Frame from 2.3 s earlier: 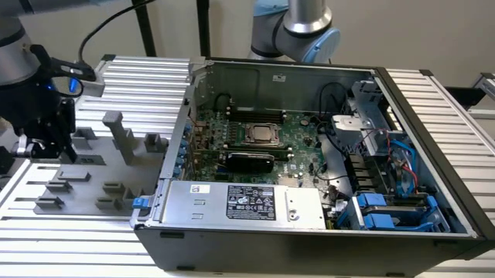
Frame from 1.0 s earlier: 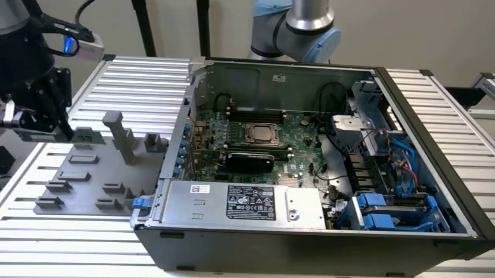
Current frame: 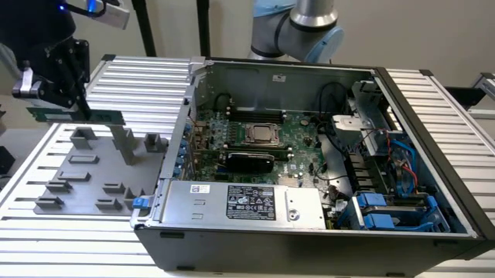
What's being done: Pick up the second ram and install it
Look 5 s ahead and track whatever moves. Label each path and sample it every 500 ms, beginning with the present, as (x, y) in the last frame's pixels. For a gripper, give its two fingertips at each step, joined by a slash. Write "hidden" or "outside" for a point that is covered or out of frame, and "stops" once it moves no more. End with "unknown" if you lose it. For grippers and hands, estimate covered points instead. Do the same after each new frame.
green RAM stick: (76, 116) (86, 104) (98, 95) (111, 86) (128, 86) (145, 87) (163, 88) (181, 89) (198, 91) (215, 92) (231, 93)
gripper: (86, 117)/(86, 117) (96, 105)/(96, 105) (106, 93)/(106, 93) (121, 88)/(121, 88) (138, 88)/(138, 88) (155, 88)/(155, 88) (173, 89)/(173, 89) (190, 90)/(190, 90) (208, 92)/(208, 92) (224, 94)/(224, 94) (239, 95)/(239, 95)

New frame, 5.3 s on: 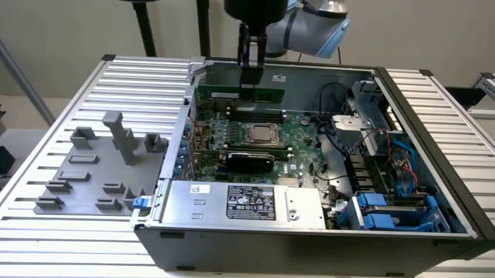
green RAM stick: (241, 94) (249, 94) (252, 93) (253, 93) (255, 94) (258, 97) (261, 99) (263, 101) stops
gripper: (248, 95)/(248, 95) (256, 95)/(256, 95) (258, 94)/(258, 94) (259, 94)/(259, 94) (260, 94)/(260, 94) (261, 97)/(261, 97) (264, 100)/(264, 100) (269, 102)/(269, 102) stops

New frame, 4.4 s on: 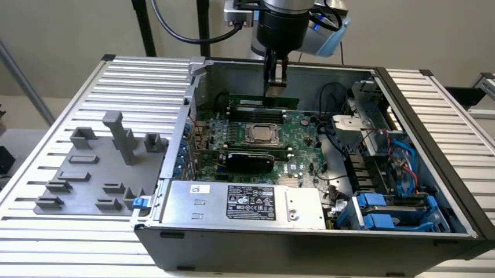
green RAM stick: (264, 102) (264, 102) (264, 103) (263, 107) (262, 110) (262, 113) (261, 117) (260, 119) (260, 122) (259, 125) (259, 129)
gripper: (269, 103)/(269, 103) (269, 103)/(269, 103) (269, 104)/(269, 104) (268, 107)/(268, 107) (267, 110)/(267, 110) (267, 114)/(267, 114) (266, 117)/(266, 117) (266, 120)/(266, 120) (265, 123)/(265, 123) (264, 126)/(264, 126) (263, 129)/(263, 129)

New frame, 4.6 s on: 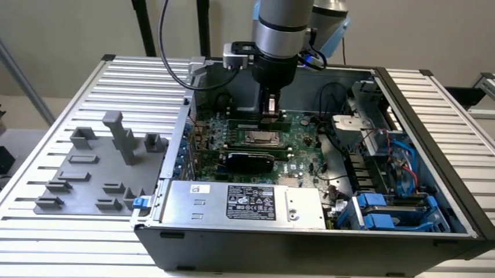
green RAM stick: (259, 126) (259, 130) (259, 134) (260, 138) (260, 142) stops
gripper: (264, 127)/(264, 127) (263, 129)/(263, 129) (263, 132)/(263, 132) (262, 136)/(262, 136) (264, 142)/(264, 142) stops

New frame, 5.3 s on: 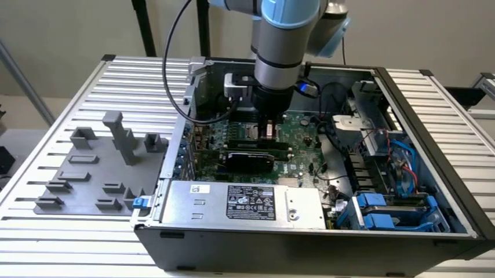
gripper: (263, 145)/(263, 145) (262, 128)/(264, 157) (263, 125)/(265, 153) (264, 120)/(266, 149) (264, 137)/(264, 137) stops

